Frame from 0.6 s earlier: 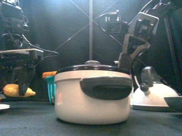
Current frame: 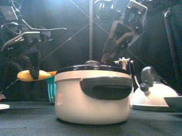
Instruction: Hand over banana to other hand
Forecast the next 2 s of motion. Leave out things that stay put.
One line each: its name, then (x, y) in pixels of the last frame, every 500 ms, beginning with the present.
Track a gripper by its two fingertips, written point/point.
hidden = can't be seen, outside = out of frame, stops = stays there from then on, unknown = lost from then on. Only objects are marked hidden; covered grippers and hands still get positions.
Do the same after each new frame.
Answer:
yellow banana: (33, 76) (53, 60) (65, 50) (71, 50) (74, 50)
left gripper: (36, 80)/(28, 76) (56, 63)/(48, 61) (68, 54)/(60, 51) (74, 53)/(67, 51) (77, 54)/(69, 52)
right gripper: (104, 54)/(102, 64) (87, 41)/(89, 54) (77, 34)/(81, 52) (73, 36)/(78, 54) (73, 40)/(77, 53)

